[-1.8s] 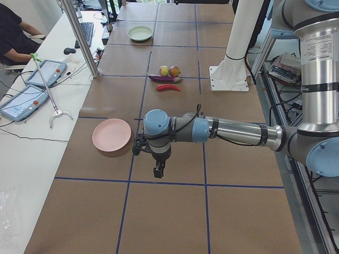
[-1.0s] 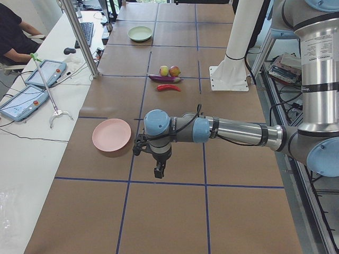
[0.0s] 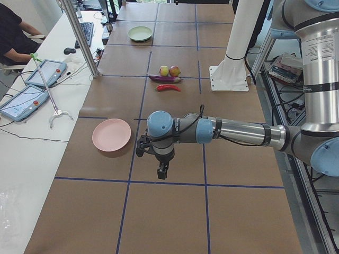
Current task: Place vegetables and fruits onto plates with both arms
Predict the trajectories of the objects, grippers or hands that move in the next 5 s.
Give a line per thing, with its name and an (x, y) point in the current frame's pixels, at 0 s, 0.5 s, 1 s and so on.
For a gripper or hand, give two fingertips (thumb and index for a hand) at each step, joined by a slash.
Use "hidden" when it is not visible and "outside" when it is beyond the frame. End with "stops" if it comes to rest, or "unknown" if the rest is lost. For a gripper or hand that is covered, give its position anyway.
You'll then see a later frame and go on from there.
red-orange pomegranate: (174, 71) (174, 71) (174, 71) (174, 71) (174, 71) (174, 71) (174, 71) (174, 71) (174, 71) (174, 69) (172, 55)
human hand on the right: (41, 38)/(45, 39) (41, 38)/(45, 39) (42, 38)/(45, 38) (42, 37)/(46, 38) (42, 37)/(46, 38) (28, 2)/(33, 1) outside outside outside outside outside
robot's right gripper: (178, 6)/(177, 2) (177, 6)/(175, 3) (172, 14)/(170, 10) (169, 27)/(169, 24) (170, 47)/(172, 43) (169, 64)/(173, 59) (170, 69)/(175, 64) (173, 72)/(177, 66) (173, 74)/(177, 68) (174, 75)/(177, 69) (178, 60)/(181, 55)

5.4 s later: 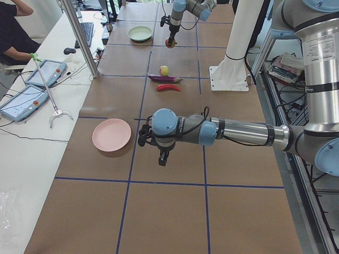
red-orange pomegranate: (171, 43) (160, 36) (148, 28) (145, 27) (145, 28) stops
purple eggplant: (165, 79) hidden hidden hidden hidden (165, 79) (165, 79) (165, 79) (165, 79) (165, 78) (156, 83)
human hand on the right: outside outside (30, 33)/(39, 37) (31, 35)/(40, 39) (34, 39)/(41, 41) (37, 42)/(42, 44) (39, 41)/(43, 42) (40, 39)/(44, 40) stops
robot's left gripper: (164, 163)/(169, 145) (160, 137)/(164, 121) (156, 108)/(159, 95) (156, 90)/(158, 79) (157, 88)/(158, 78) (156, 84)/(158, 75) (156, 81)/(158, 72) (164, 81)/(167, 72) (171, 83)/(174, 74) (172, 83)/(174, 78) (172, 82)/(173, 79)
robot's right gripper: (172, 48)/(174, 42) (159, 37)/(161, 31) (149, 30)/(150, 24) (143, 31)/(144, 25) (144, 30)/(145, 25) (143, 30)/(145, 24) (144, 29)/(145, 23) (145, 29)/(146, 23) (144, 20)/(146, 17) (148, 13)/(150, 10) (149, 13)/(152, 10)

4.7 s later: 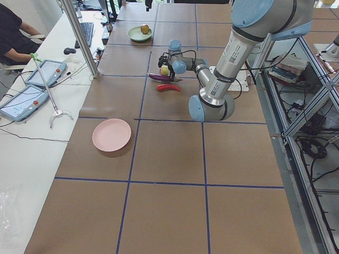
yellow peach: (164, 71) (164, 71) (164, 71) (164, 71) (164, 71) (164, 71) (164, 71) (164, 71) (164, 71) (162, 68) (159, 65)
purple eggplant: (165, 78) (151, 87) (137, 95) (124, 107) (114, 125) (113, 130) (113, 133) stops
robot's left gripper: (172, 82)/(173, 79) (169, 80)/(170, 77) (152, 91)/(151, 88) (128, 115)/(128, 111) (124, 131)/(125, 127) (122, 134)/(123, 122) (121, 121)/(121, 108) (123, 113)/(121, 100) (123, 112)/(122, 98) (124, 109)/(123, 96) (138, 102)/(137, 90)
robot's right gripper: (149, 13)/(151, 10) (149, 13)/(152, 10) (153, 17)/(156, 14) (160, 30)/(164, 27) (165, 41)/(168, 37) (166, 45)/(170, 41) (168, 60)/(172, 55) (166, 68)/(169, 62) (167, 72)/(166, 64) (166, 75)/(165, 67) (163, 74)/(163, 68)

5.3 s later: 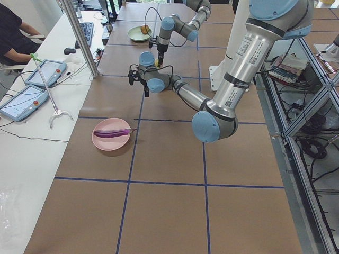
yellow peach: (158, 63) (147, 46) (140, 37) (135, 35) stops
red chili pepper: hidden (168, 87) (168, 87) (168, 87) (168, 87) (163, 85) (154, 82) (134, 99) (118, 116) (115, 125) (114, 128)
robot's left gripper: (147, 96)/(146, 85) (154, 90)/(154, 79) (160, 89)/(160, 78) (164, 90)/(164, 80) (168, 91)/(168, 83) (169, 89)/(169, 85) (157, 83)/(157, 80) (132, 99)/(131, 96) (117, 124)/(117, 121) (118, 125)/(118, 122) (117, 127)/(118, 119)
robot's right gripper: (159, 67)/(159, 61) (147, 48)/(148, 43) (137, 34)/(139, 28) (135, 31)/(138, 25) (135, 29)/(137, 23) (142, 20)/(144, 16) (152, 19)/(153, 15) (159, 19)/(160, 16) (161, 21)/(163, 18) stops

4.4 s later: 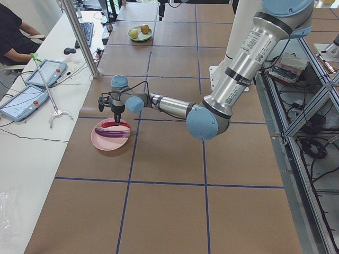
robot's left gripper: (117, 126)/(117, 123) (117, 127)/(118, 120) (112, 124)/(113, 113) (112, 127)/(116, 115) (114, 145)/(121, 132) (126, 156)/(133, 142) (139, 164)/(145, 147) (159, 169)/(163, 151) (164, 169)/(168, 151) stops
robot's right gripper: (161, 22)/(163, 19) (161, 22)/(163, 19) (161, 21)/(163, 18) (162, 15)/(163, 11) (165, 6)/(166, 2) (170, 3)/outside (174, 2)/outside outside outside stops

